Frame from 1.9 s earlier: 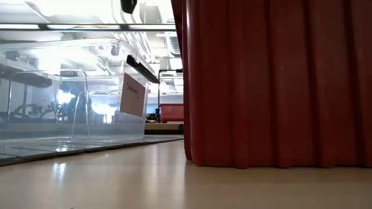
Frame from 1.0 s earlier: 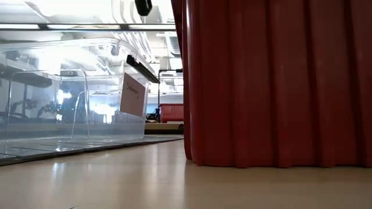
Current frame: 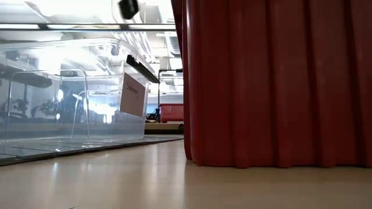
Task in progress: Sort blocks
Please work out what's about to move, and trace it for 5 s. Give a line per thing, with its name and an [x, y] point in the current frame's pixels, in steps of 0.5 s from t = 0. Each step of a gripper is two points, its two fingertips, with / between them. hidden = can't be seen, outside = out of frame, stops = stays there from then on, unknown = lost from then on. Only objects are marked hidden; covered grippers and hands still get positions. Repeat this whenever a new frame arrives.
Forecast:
yellow block: hidden [99, 29] [115, 110] [119, 131] stops
black robot gripper: outside [108, 38]/[110, 20] [112, 47]/[115, 23] [113, 49]/[116, 24] [113, 49]/[116, 25] [113, 49]/[117, 25] [113, 49]/[117, 25] [123, 39]/[123, 15] [133, 28]/[129, 4] outside outside

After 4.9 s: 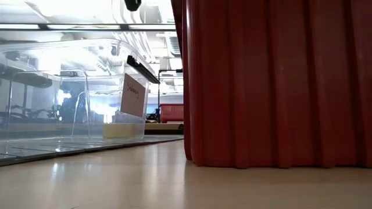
yellow block: hidden hidden hidden hidden hidden hidden hidden hidden hidden [84, 125] [72, 129]
black robot gripper: outside outside [166, 13]/[159, 0] [172, 12]/[165, 0] [176, 6]/[169, 0] [177, 3]/[171, 0] [177, 1]/[172, 0] outside outside [81, 51]/[80, 22] [84, 58]/[84, 29]

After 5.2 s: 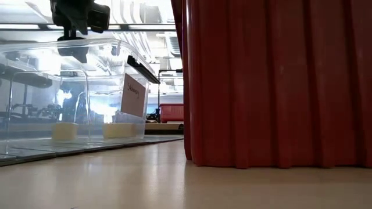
black robot gripper: [85, 63]/[86, 34] [85, 63]/[87, 35] [85, 63]/[87, 35] [85, 63]/[88, 35] [85, 63]/[88, 35] [92, 59]/[95, 31] [121, 39]/[121, 12] [152, 14]/[147, 0] outside outside outside

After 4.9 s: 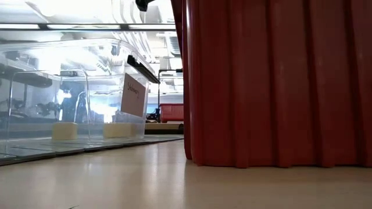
yellow block: [65, 131] [65, 131] [65, 131] [58, 132] stops
yellow block: hidden [131, 11] [98, 21] [105, 110] [118, 130] [124, 131] stops
black robot gripper: outside [142, 15]/[138, 4] [110, 30]/[105, 16] [102, 53]/[96, 35] [100, 60]/[95, 39] stops

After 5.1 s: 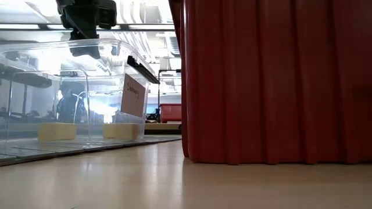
black robot gripper: [98, 59]/[96, 39] [98, 59]/[96, 39] [98, 59]/[96, 39] [98, 59]/[96, 39] [98, 59]/[96, 39] [99, 59]/[96, 39] [104, 54]/[101, 38] outside outside outside outside

